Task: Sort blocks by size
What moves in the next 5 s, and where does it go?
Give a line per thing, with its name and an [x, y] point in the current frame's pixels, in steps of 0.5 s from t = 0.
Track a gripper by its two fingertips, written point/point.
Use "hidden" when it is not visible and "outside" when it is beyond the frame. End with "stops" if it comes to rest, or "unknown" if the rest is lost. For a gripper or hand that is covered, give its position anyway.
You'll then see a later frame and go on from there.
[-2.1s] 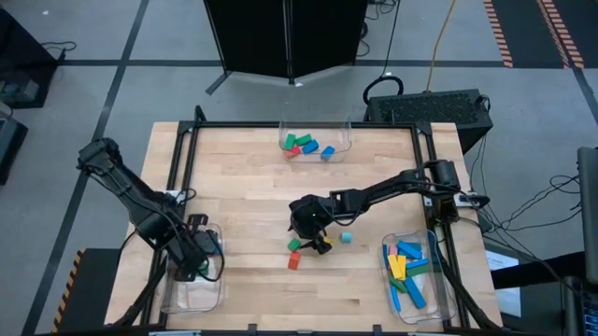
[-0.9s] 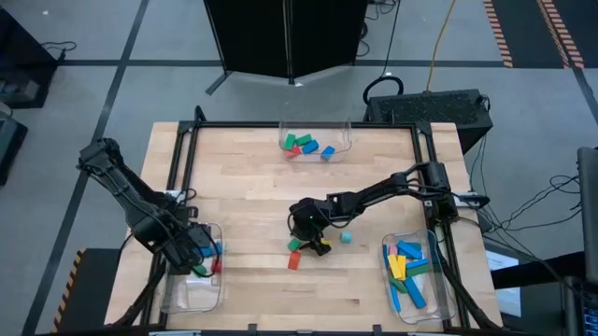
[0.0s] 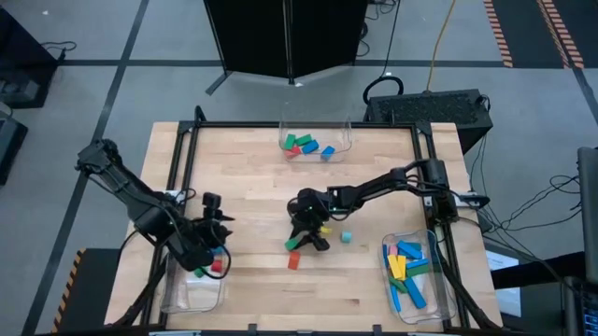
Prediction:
green cube: [292, 244] [284, 241] [274, 231] [273, 229] [273, 229] [273, 229] [273, 229] [269, 226] [255, 225] [239, 227] hidden
robot's left gripper: [234, 220]/[233, 232] [247, 216]/[245, 228] [257, 221]/[254, 232] [268, 223]/[265, 234] [275, 228]/[271, 238] [277, 223]/[274, 233] [276, 226]/[274, 231] [271, 225]/[271, 230] [258, 223]/[257, 228] [234, 227]/[234, 232] [218, 235]/[218, 240]
robot's right gripper: [294, 246]/[290, 240] [287, 244]/[283, 237] [277, 235]/[273, 228] [276, 231]/[272, 225] [275, 230]/[271, 224] [274, 230]/[271, 224] [275, 230]/[271, 224] [277, 227]/[274, 217] [286, 226]/[284, 218] [296, 226]/[295, 217] [319, 229]/[317, 219]

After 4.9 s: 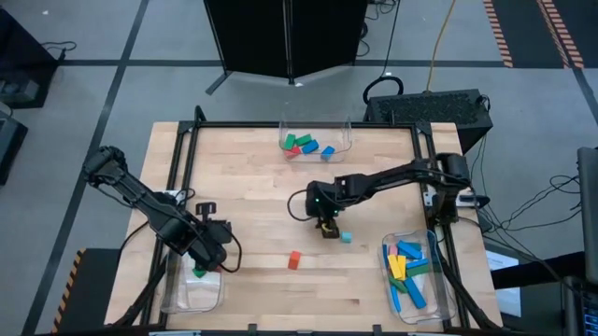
robot's left gripper: [220, 234]/[220, 240] [208, 246]/[208, 252] [205, 258]/[205, 264] [205, 256]/[206, 266] [192, 254]/[192, 264] [192, 254]/[192, 264] [192, 255]/[192, 265] [189, 257]/[189, 267] [185, 250]/[185, 261] [211, 234]/[210, 245] [242, 226]/[241, 237]
robot's right gripper: [315, 227]/[314, 217] [326, 237]/[323, 227] [344, 243]/[342, 233] [346, 243]/[345, 233] [354, 232]/[345, 223] [354, 229]/[343, 224] [354, 238]/[343, 234] [349, 245]/[338, 240] [346, 248]/[336, 241] stops

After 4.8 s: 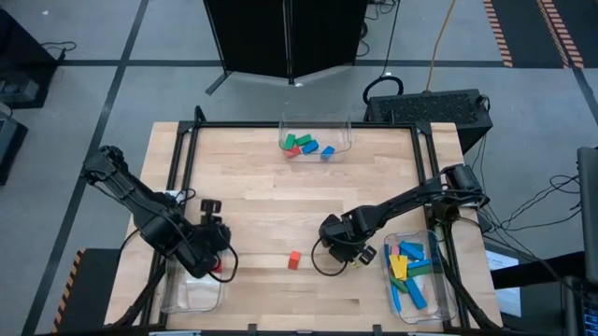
robot's left gripper: [227, 229]/[226, 240] [255, 226]/[253, 237] [271, 223]/[270, 233] [281, 218]/[280, 229] [285, 210]/[285, 220] [298, 214]/[298, 223] stops
robot's right gripper: [347, 250]/[340, 243] [347, 250]/[339, 242] [345, 250]/[338, 242] [341, 248]/[335, 239] [348, 244]/[344, 235] [344, 241]/[341, 231] [356, 238]/[355, 229] [357, 241]/[355, 230] [360, 249]/[360, 232] [358, 243]/[360, 228] [354, 231]/[357, 215]

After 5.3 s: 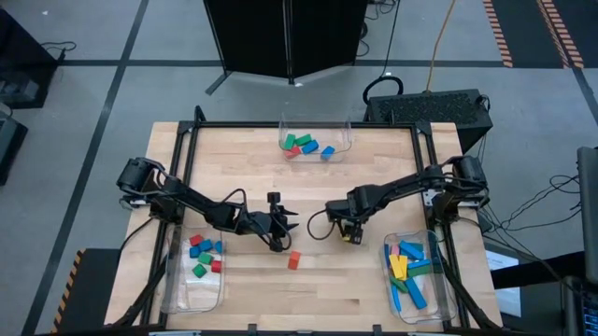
teal cylinder block: hidden hidden hidden hidden [309, 233] [306, 233] [306, 233] [306, 234] [296, 233] [258, 236] [223, 253]
robot's left gripper: [299, 215]/[299, 224] [299, 213]/[299, 223] [299, 213]/[299, 223] [301, 220]/[300, 230] [305, 231]/[303, 240] [310, 233]/[307, 242] [309, 235]/[307, 241] [309, 234]/[308, 240] [304, 229]/[303, 235] [264, 227]/[264, 234] [221, 255]/[219, 261]
robot's right gripper: [352, 228]/[356, 213] [352, 225]/[355, 214] [348, 220]/[349, 213] [328, 233]/[328, 226] [310, 239]/[309, 232] [308, 239]/[307, 232] [309, 240]/[307, 234] [309, 242]/[307, 234] [311, 240]/[309, 227] [310, 250]/[305, 235] [309, 249]/[305, 235]

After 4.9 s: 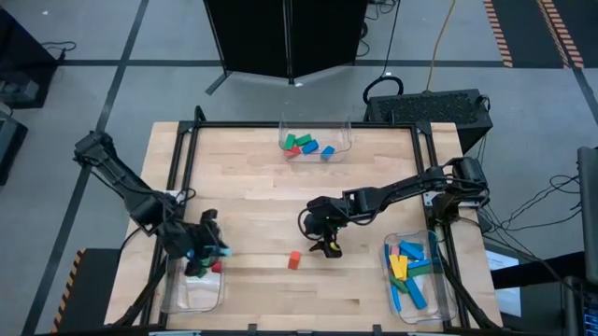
teal cylinder block: [226, 252] [208, 255] [211, 256] hidden hidden hidden [217, 255] stops
robot's left gripper: [228, 249]/[227, 256] [209, 254]/[208, 260] [210, 253]/[210, 259] [214, 253]/[214, 259] [210, 259]/[209, 272] [204, 264]/[203, 276] [228, 233]/[227, 246] [239, 213]/[242, 226] [241, 213]/[245, 226] [243, 211]/[246, 224] [245, 208]/[248, 220]
robot's right gripper: [309, 249]/[305, 235] [309, 249]/[305, 235] [307, 249]/[302, 234] [301, 243]/[297, 228] [303, 248]/[297, 234] [304, 258]/[295, 245] [301, 263]/[291, 252] [299, 263]/[292, 255] [303, 261]/[293, 249] [300, 262]/[287, 253] [300, 267]/[286, 260]

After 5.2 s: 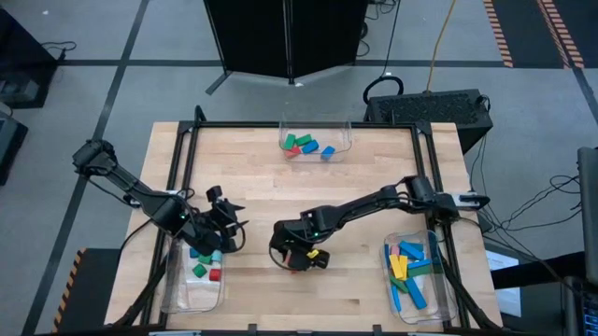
orange-red rectangular block: [292, 263] [295, 264] [298, 265] [301, 262] [304, 246] [304, 235] [295, 228] [292, 229] [288, 227] stops
robot's left gripper: [245, 209]/[249, 221] [245, 209]/[248, 222] [246, 209]/[249, 222] [254, 211]/[256, 224] [261, 212]/[264, 225] [262, 216]/[263, 229] [274, 221]/[274, 234] [289, 220]/[288, 231] stops
robot's right gripper: [299, 268]/[284, 261] [305, 265]/[291, 259] [302, 267]/[296, 263] [311, 261]/[306, 256] [312, 246]/[308, 240] [313, 236]/[310, 231] [300, 230]/[297, 223] [297, 232]/[294, 226] [293, 231]/[290, 225] stops

